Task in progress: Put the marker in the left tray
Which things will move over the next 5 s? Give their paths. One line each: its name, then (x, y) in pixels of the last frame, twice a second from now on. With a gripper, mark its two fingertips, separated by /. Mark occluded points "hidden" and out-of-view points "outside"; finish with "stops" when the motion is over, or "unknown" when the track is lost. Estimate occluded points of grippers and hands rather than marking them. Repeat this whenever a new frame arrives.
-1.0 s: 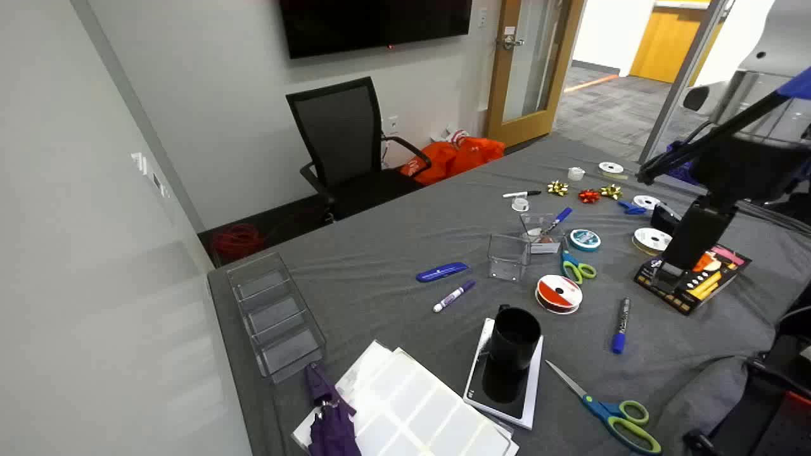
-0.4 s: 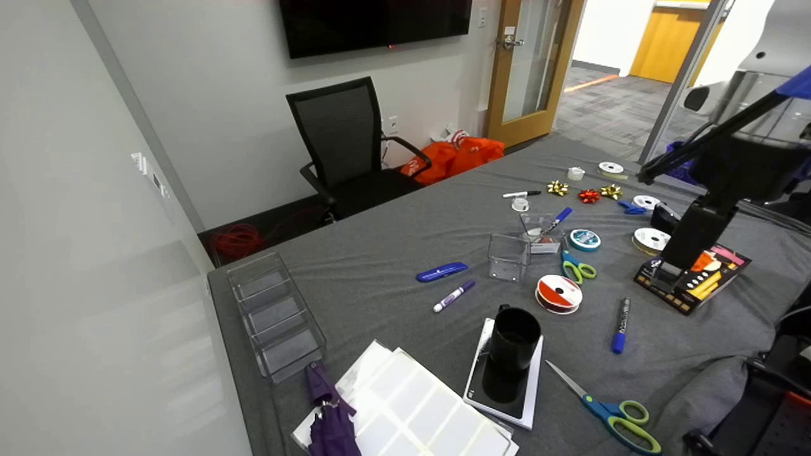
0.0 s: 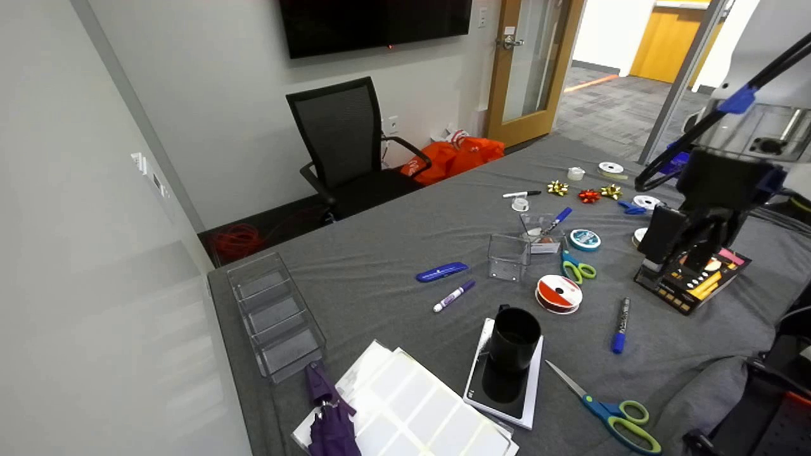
gripper: (685, 270)/(648, 282) (671, 276)/(621, 271) (665, 269)/(617, 260) (668, 259)/(621, 254) (668, 273)/(620, 266) (662, 297)/(615, 289) (655, 314)/(609, 306) (654, 326)/(609, 320) (646, 333)/(613, 329) (630, 332)/(621, 331) (637, 329)/(628, 328)

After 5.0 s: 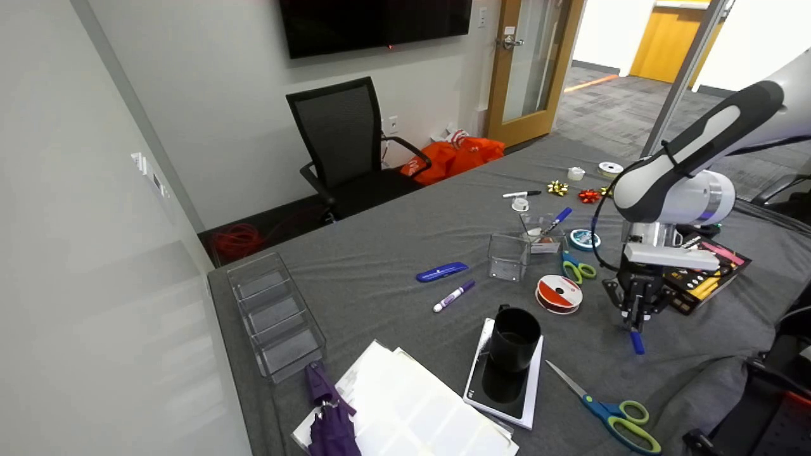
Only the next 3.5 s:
blue-capped marker: (632, 327) (636, 300) (601, 271) (557, 242) (533, 236) (519, 241) (511, 253) (511, 255)
gripper: (637, 329)/(628, 328) (646, 305)/(637, 303) (607, 266)/(598, 263) (558, 234)/(550, 230) (531, 241)/(525, 237) (520, 243)/(515, 239) (516, 251)/(505, 244) (525, 246)/(499, 228)

